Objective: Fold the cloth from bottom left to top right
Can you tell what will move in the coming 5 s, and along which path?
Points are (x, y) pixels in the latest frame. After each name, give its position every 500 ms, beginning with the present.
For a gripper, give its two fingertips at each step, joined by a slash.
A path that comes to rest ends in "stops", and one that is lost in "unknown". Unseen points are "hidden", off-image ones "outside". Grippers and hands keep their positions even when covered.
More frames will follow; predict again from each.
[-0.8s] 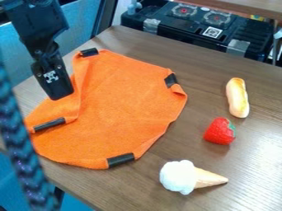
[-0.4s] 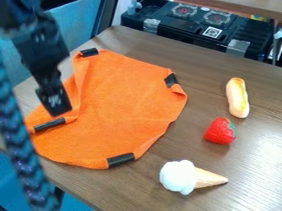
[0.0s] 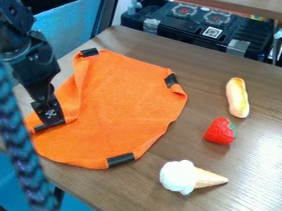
orange cloth with black tape: (109, 112) (109, 112) (109, 112) (109, 112) (108, 111) (108, 110) (113, 106) (123, 102) (128, 100) (132, 98) (134, 97)
black robot gripper: (55, 124)/(39, 100) (50, 130)/(35, 106) (48, 135)/(32, 111) (46, 133)/(37, 119) (46, 122)/(43, 117) (51, 98)/(49, 95) (74, 69)/(70, 68) (104, 56)/(100, 58) (128, 51)/(123, 52) (150, 50)/(145, 51) (164, 54)/(155, 55)

